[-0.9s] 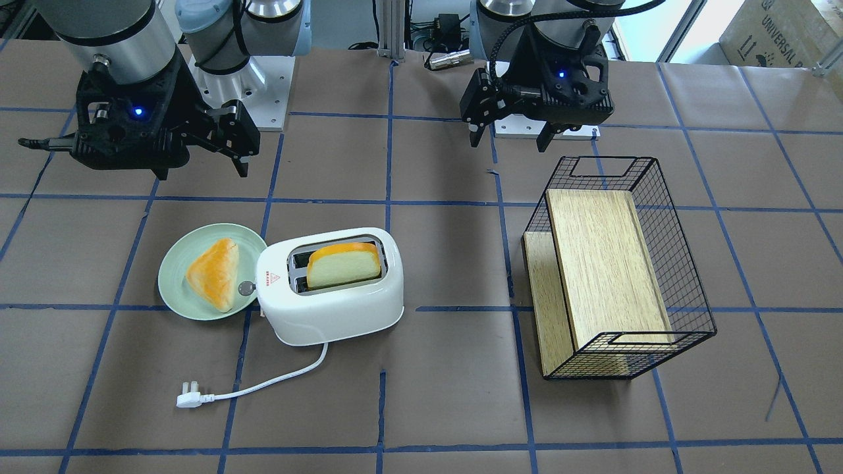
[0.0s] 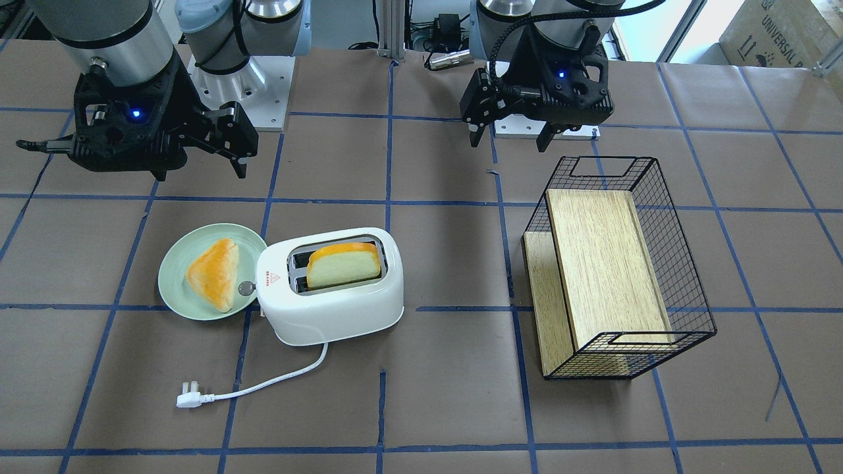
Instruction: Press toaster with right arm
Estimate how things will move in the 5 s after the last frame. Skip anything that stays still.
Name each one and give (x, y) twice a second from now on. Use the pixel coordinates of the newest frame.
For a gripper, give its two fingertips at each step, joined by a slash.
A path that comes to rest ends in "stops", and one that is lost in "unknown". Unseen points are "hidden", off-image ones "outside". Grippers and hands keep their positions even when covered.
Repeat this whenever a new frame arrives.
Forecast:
grey toaster lever knob: (246, 287) (246, 287) (246, 287) (246, 287) (246, 287) (246, 287) (246, 287) (246, 288) (248, 295) (251, 306) (251, 304)
left gripper: (161, 180)/(242, 178) (162, 183)/(241, 181) (172, 199)/(232, 190) (185, 221)/(216, 214) (198, 244)/(205, 239) (211, 270)/(216, 264) (222, 286)/(226, 280) (232, 289)/(236, 282) (239, 295)/(243, 289) (244, 306)/(247, 299) (242, 303)/(246, 297)

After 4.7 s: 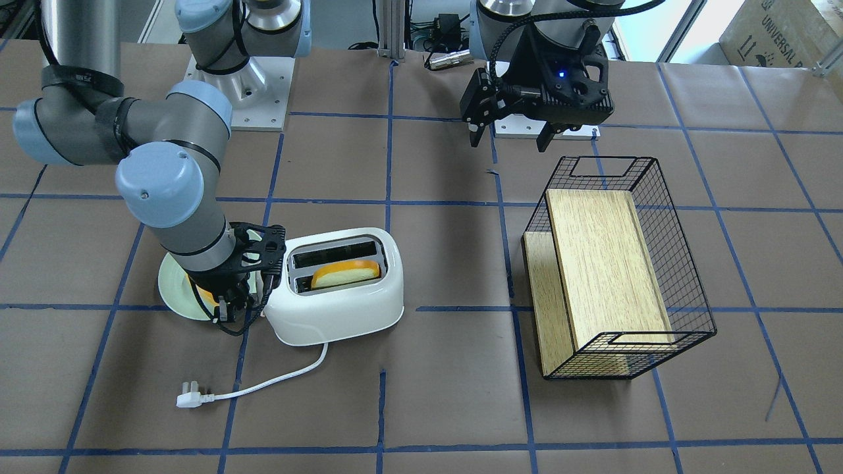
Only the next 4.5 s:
grey toaster lever knob: (253, 309) (250, 301) (247, 292) stops
left gripper: (245, 309)/(249, 303) (240, 300)/(243, 293) (234, 290)/(238, 283) (224, 263)/(230, 257) (212, 225)/(219, 219) (201, 192)/(211, 186) (197, 186)/(211, 182) (193, 179)/(212, 177) (180, 175)/(221, 174) (164, 172)/(233, 171)

